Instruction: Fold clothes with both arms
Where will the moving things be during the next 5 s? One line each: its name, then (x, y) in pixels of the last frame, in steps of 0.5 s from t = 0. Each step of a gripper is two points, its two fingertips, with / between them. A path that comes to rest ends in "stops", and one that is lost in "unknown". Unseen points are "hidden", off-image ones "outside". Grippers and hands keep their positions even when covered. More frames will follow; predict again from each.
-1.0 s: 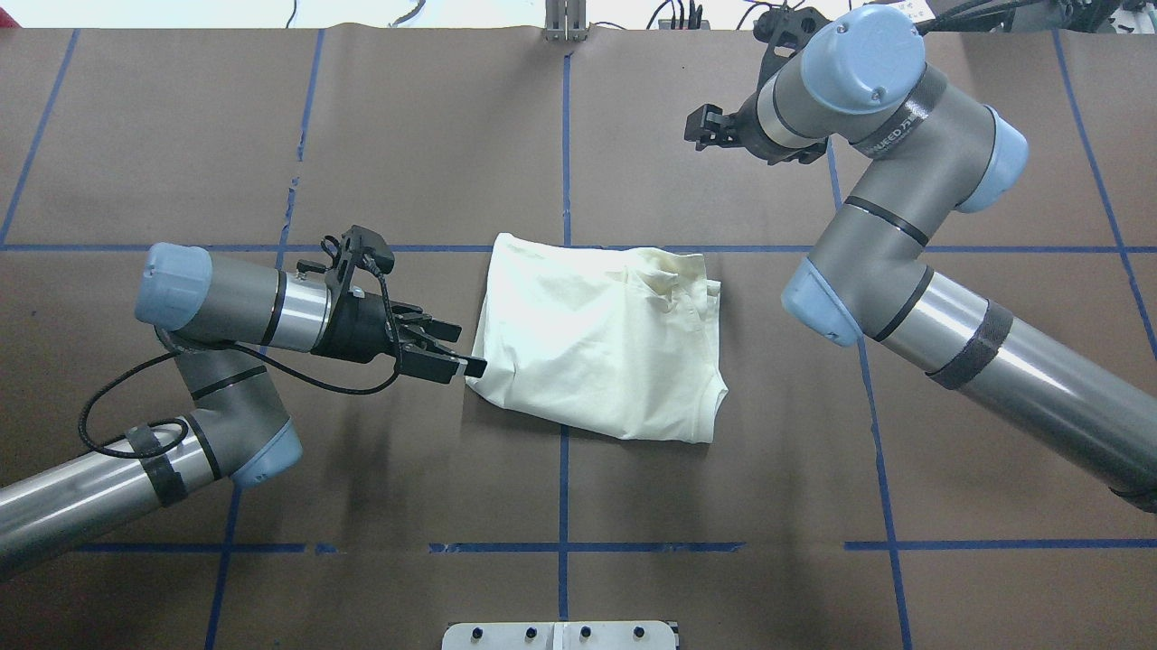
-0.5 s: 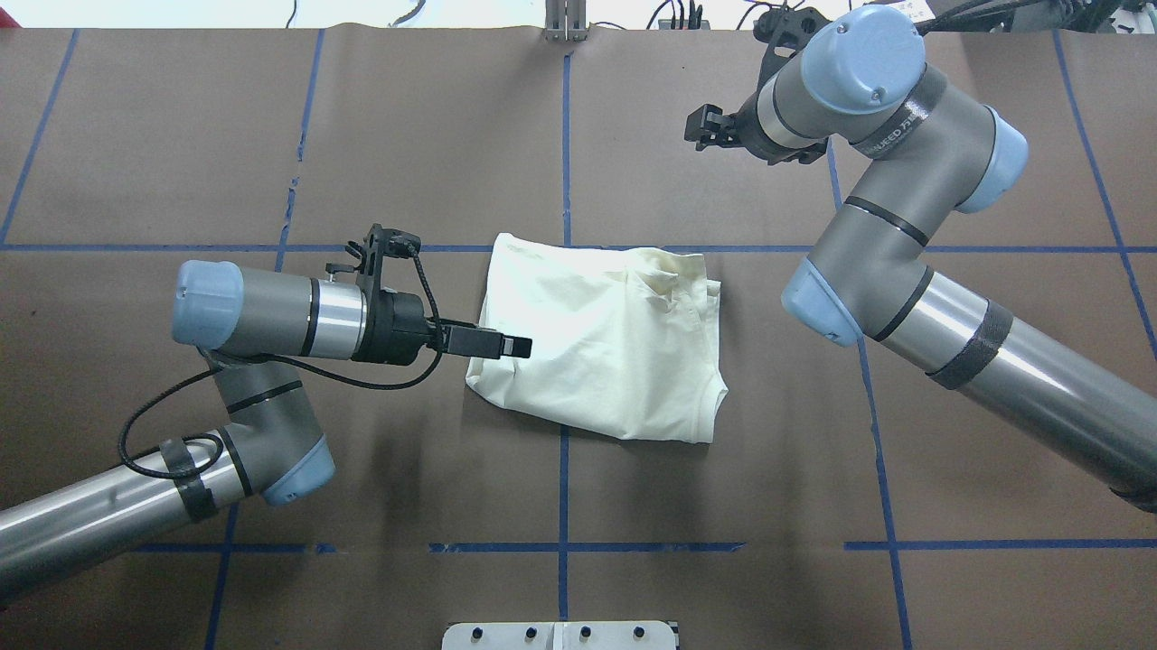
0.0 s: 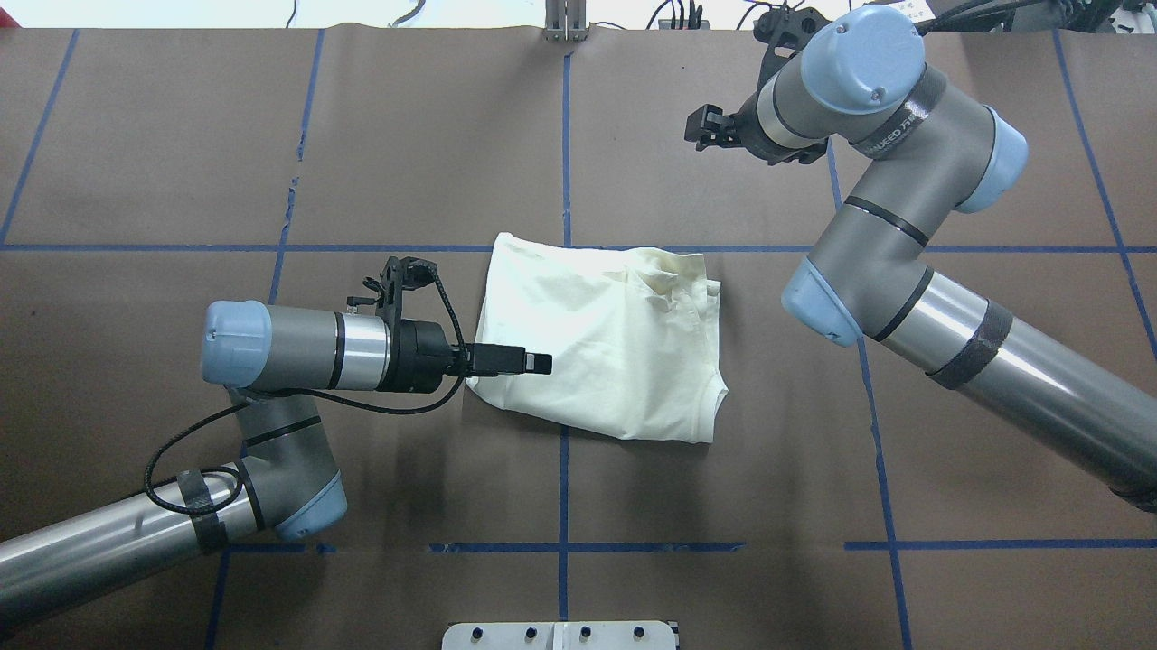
robot's left gripper: (516, 365)/(551, 365) (498, 378)/(533, 378) (496, 393)/(532, 393) (500, 383)/(536, 382) (481, 312)/(531, 302) (348, 199)/(415, 198) (90, 100)/(167, 131) outside outside outside outside
robot's right gripper: (701, 145)/(767, 157) (701, 145)/(767, 157) (703, 145)/(768, 158) (706, 141)/(772, 155) (753, 116)/(822, 125) (939, 84)/(1015, 78) outside outside outside outside outside

